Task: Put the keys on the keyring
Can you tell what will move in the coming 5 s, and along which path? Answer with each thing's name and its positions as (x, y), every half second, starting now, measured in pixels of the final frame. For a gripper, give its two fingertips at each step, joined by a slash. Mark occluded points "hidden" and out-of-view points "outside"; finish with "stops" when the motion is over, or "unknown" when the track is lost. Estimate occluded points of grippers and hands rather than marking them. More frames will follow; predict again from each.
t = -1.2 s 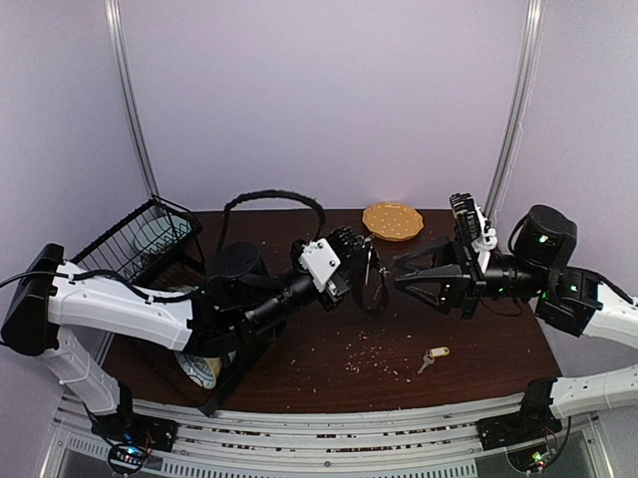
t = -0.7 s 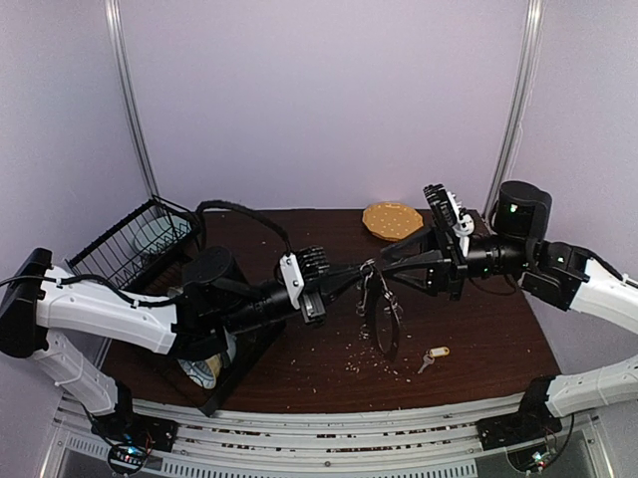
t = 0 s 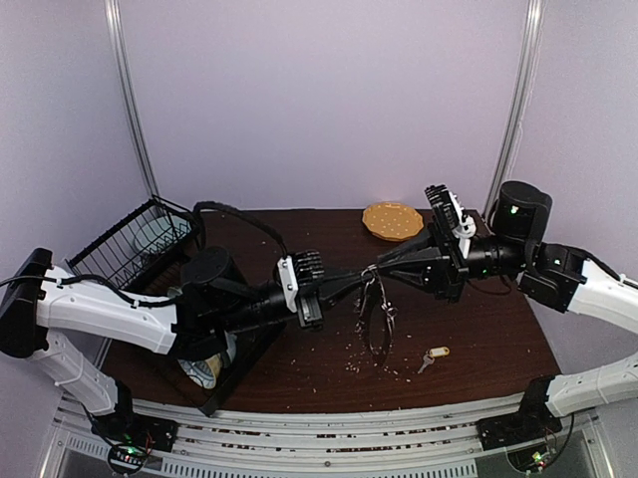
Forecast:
large metal keyring with keys: (376, 316) (371, 308) (377, 306) (373, 301) (374, 294) (379, 293) (367, 289) (367, 282) (426, 279) (389, 303) (372, 308)
robot's left gripper: (371, 274)/(371, 274) (371, 275)/(371, 275) (344, 263)/(355, 293) (359, 251)/(371, 275) (363, 258)/(368, 268) (376, 268)/(381, 279) (350, 266)/(363, 306) (320, 245)/(342, 280) (317, 249)/(340, 281) (307, 240)/(332, 272) (295, 237)/(323, 268)
robot's right gripper: (379, 267)/(378, 262) (378, 268)/(378, 268) (382, 263)/(382, 263) (378, 258)/(378, 258) (380, 254)/(380, 254) (382, 254)/(382, 254) (388, 247)/(388, 247) (391, 239)/(391, 239) (435, 241)/(435, 241) (400, 290)/(400, 290) (377, 254)/(410, 247)

